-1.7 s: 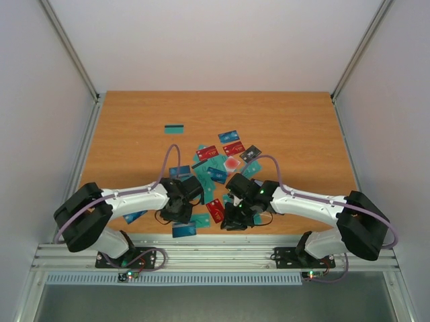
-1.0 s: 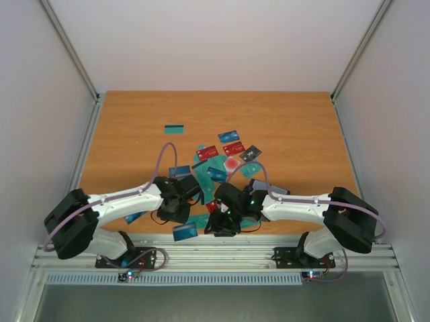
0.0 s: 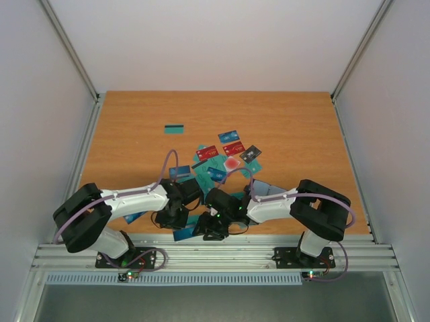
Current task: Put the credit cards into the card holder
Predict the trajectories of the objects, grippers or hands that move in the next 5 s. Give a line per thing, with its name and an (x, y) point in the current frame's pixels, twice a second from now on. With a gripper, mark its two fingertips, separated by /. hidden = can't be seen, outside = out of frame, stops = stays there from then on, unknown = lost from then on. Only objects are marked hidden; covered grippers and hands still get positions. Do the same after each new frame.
blue credit card with grey stripe: (185, 232) (185, 232) (185, 232) (184, 231) (184, 226) (196, 207) (215, 192) (223, 195) (220, 191) (224, 183) (237, 159)
robot's left gripper: (171, 227)/(178, 229) (172, 228)/(178, 229) (172, 228)/(179, 230) (172, 229)/(179, 230) (172, 224)/(180, 225) (178, 188)/(190, 192) (204, 166)/(209, 169) (215, 169)/(215, 171) (219, 176)/(218, 178) (222, 179)/(222, 179) (235, 151)/(235, 151)
robot's right gripper: (193, 235)/(203, 239) (189, 239)/(199, 242) (187, 237)/(193, 240) (189, 236)/(191, 237) (189, 231)/(189, 231) (197, 217)/(198, 217) (225, 199)/(226, 199) (235, 201)/(235, 201) (233, 196)/(233, 196) (232, 194)/(234, 192) (238, 179)/(244, 180)

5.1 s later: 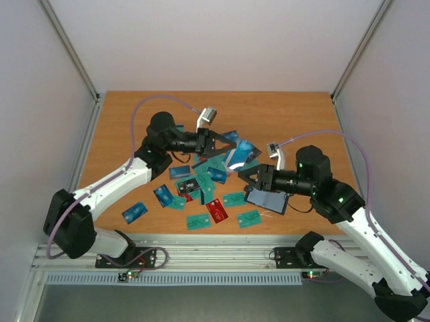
blue credit card with grey stripe: (239, 155) (239, 141) (237, 135) (236, 142) (237, 145) (264, 156) (274, 186) (275, 189) (271, 193) stops
robot's left gripper: (236, 146)/(236, 146) (236, 133)/(236, 133) (233, 127)/(233, 127) (232, 134)/(232, 134) (233, 136)/(233, 136) (238, 146)/(239, 143) (247, 170)/(250, 170) (253, 180)/(256, 180) (249, 183)/(252, 184) stops
robot's right gripper: (238, 175)/(244, 176) (239, 154)/(243, 154) (241, 149)/(246, 151) (240, 146)/(244, 148) (237, 145)/(237, 145) (265, 156)/(265, 156) (278, 187)/(278, 188) (276, 187)/(276, 187) (273, 192)/(273, 192) (270, 196)/(270, 196) (270, 195)/(270, 195)

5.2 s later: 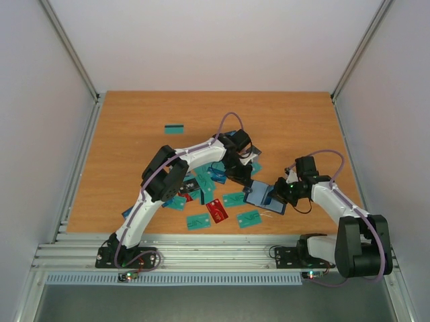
blue credit card with grey stripe: (268, 195) (267, 195) (267, 195) (271, 190) (273, 189) (275, 188) (272, 190) (270, 192) (269, 193) stops
dark blue card holder with clear sleeves: (266, 197) (266, 197) (266, 197) (267, 197) (267, 197) (267, 197) (266, 197) (264, 199) (263, 201) (261, 202) (259, 204)
robot's right gripper: (269, 195)/(269, 195) (268, 194)/(268, 195) (268, 195)/(268, 195) (270, 190)/(271, 190) (275, 189)/(275, 189) (276, 188)/(276, 188) (275, 189)/(275, 189) (271, 191)/(272, 191) (269, 193)/(269, 193) stops

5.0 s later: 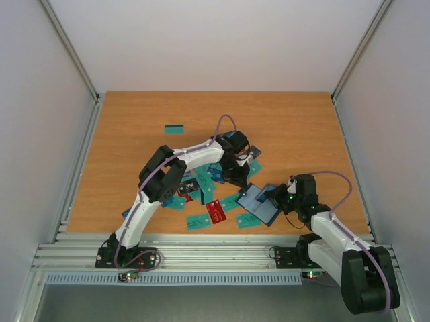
blue credit card with grey stripe: (265, 193) (265, 193) (260, 202) (256, 195) (255, 190) (255, 188) (254, 186) (252, 186) (251, 189) (249, 191) (246, 194)
dark blue card holder with clear sleeves: (259, 205) (259, 205) (255, 201) (250, 196) (249, 193) (248, 193) (248, 193) (248, 194) (246, 196) stops
robot's left gripper: (244, 187)/(245, 187) (233, 184)/(234, 184) (233, 184)/(234, 184) (228, 185)/(229, 185) (227, 181)/(228, 181) (231, 186)/(232, 187) stops
robot's right gripper: (265, 193)/(266, 193) (265, 193)/(266, 193) (260, 204)/(260, 205) (253, 193)/(253, 193) (254, 189)/(255, 189) (255, 189)/(255, 189) (254, 186)/(254, 186) (251, 186)/(252, 186) (250, 189)/(250, 189) (246, 191)/(247, 191) (242, 193)/(242, 193)

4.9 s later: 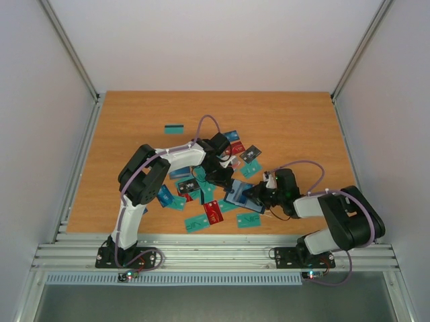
blue credit card with grey stripe: (247, 194) (244, 194) (243, 194) (243, 195) (241, 194) (240, 193) (238, 193) stops
robot's left gripper: (231, 188)/(231, 188) (230, 188)/(231, 188) (231, 188)/(231, 188) (231, 187)/(232, 188) (225, 180)/(226, 180) (223, 184)/(224, 185) (224, 185)/(225, 185) (223, 184)/(226, 184) (221, 179)/(225, 180) (226, 182)/(231, 183) (226, 185)/(232, 185)
robot's right gripper: (243, 193)/(243, 193) (239, 192)/(241, 194) (241, 193)/(248, 198) (238, 191)/(247, 196) (237, 191)/(246, 195) (235, 189)/(244, 193) stops

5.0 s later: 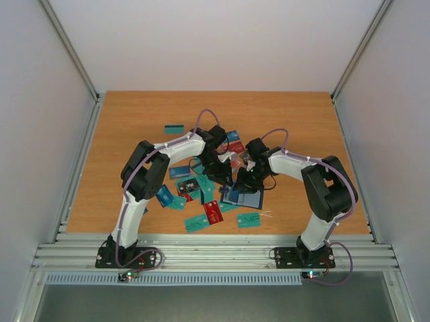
blue credit card with grey stripe: (235, 193) (234, 193) (234, 193) (234, 193) (235, 194) (236, 193) (238, 191) (236, 190) (238, 190) (241, 191) (249, 192)
robot's left gripper: (226, 185)/(232, 185) (224, 185)/(231, 186) (228, 184)/(233, 185) (230, 185)/(234, 185) (231, 191)/(233, 191) (235, 188)/(235, 188) (237, 187)/(237, 187) (236, 183)/(237, 184) (234, 183)/(236, 183) (238, 188)/(245, 190) (255, 187)/(266, 187)
robot's right gripper: (233, 190)/(239, 192) (232, 190)/(238, 192) (232, 190)/(238, 192) (233, 190)/(238, 193) (234, 191)/(239, 194) (236, 189)/(243, 193) (255, 191)/(265, 195) (263, 198)/(274, 202) (263, 200)/(274, 204) (270, 200)/(283, 205) (273, 192)/(287, 197)

